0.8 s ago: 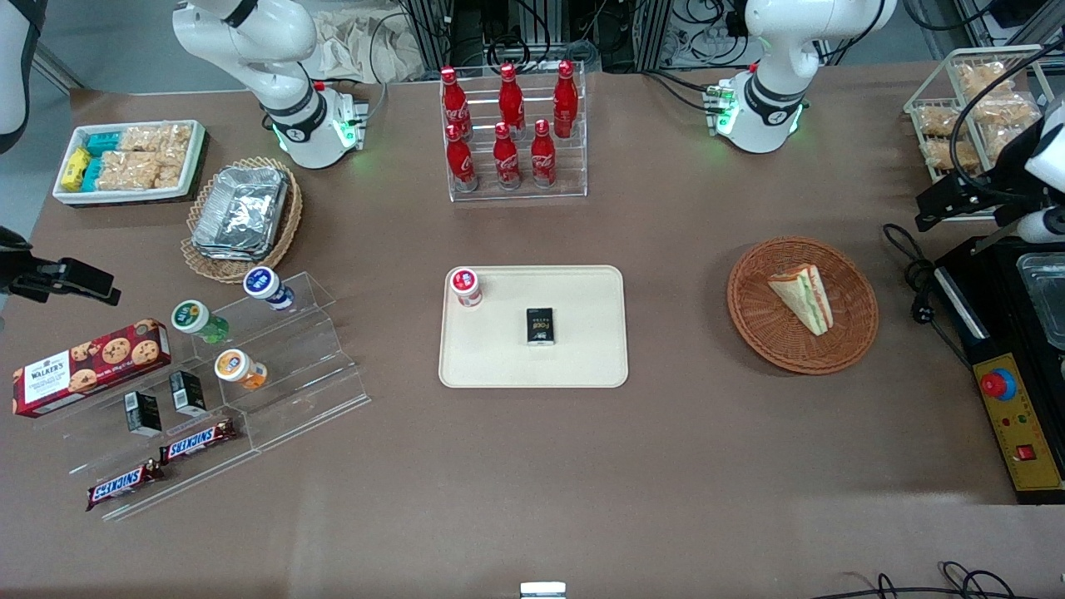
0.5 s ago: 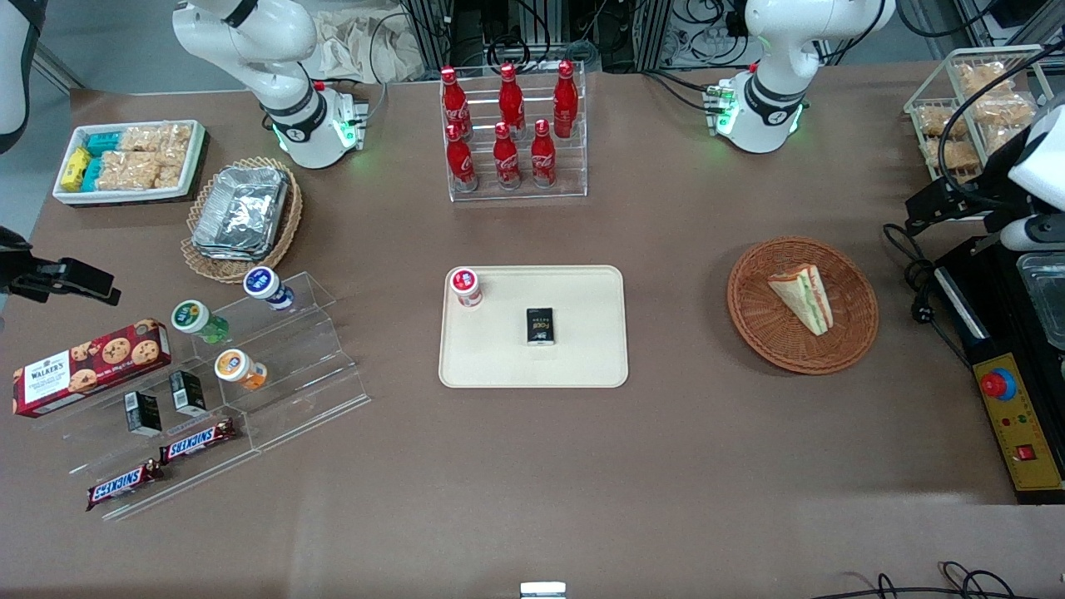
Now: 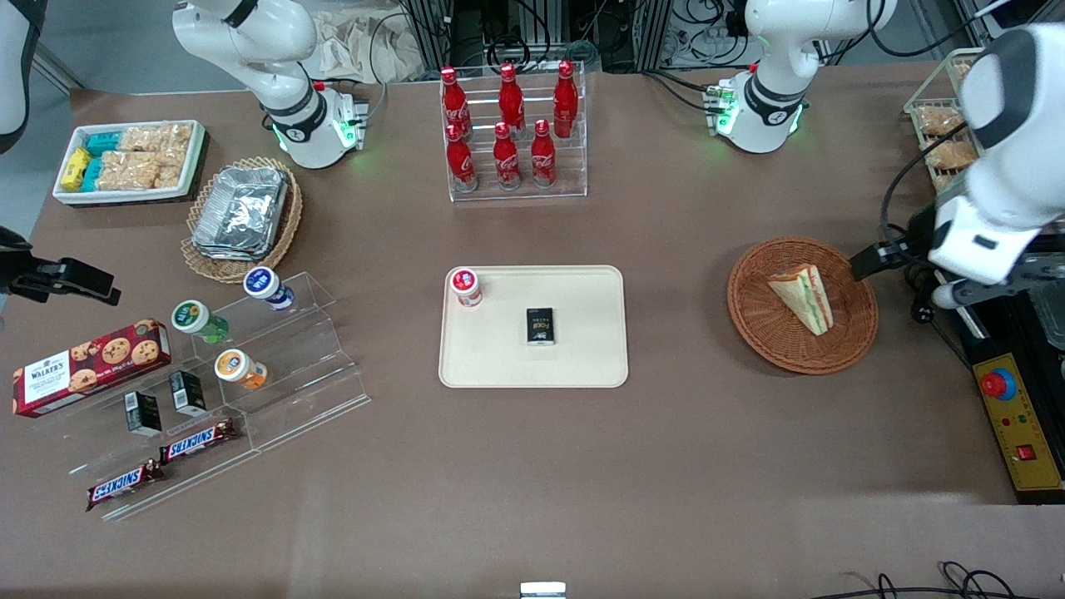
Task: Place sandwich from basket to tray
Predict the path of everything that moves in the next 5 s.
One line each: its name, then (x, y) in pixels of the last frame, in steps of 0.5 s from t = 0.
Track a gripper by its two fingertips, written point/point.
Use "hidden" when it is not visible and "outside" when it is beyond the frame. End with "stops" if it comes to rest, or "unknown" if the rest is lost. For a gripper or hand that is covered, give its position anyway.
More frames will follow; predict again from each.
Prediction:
wrapped triangular sandwich: (804, 298) (804, 299) (805, 301) (805, 303) (846, 288) (836, 275) (725, 294) (635, 319) (602, 331) stops
right gripper: (857, 278)/(852, 261) (836, 285)/(838, 270) (815, 292)/(824, 279) (794, 299)/(810, 288) (837, 280)/(851, 266) (826, 258)/(840, 243) (710, 269)/(732, 261) (619, 304)/(645, 301) (598, 331)/(622, 327) (674, 315)/(690, 306) (750, 300)/(757, 286)

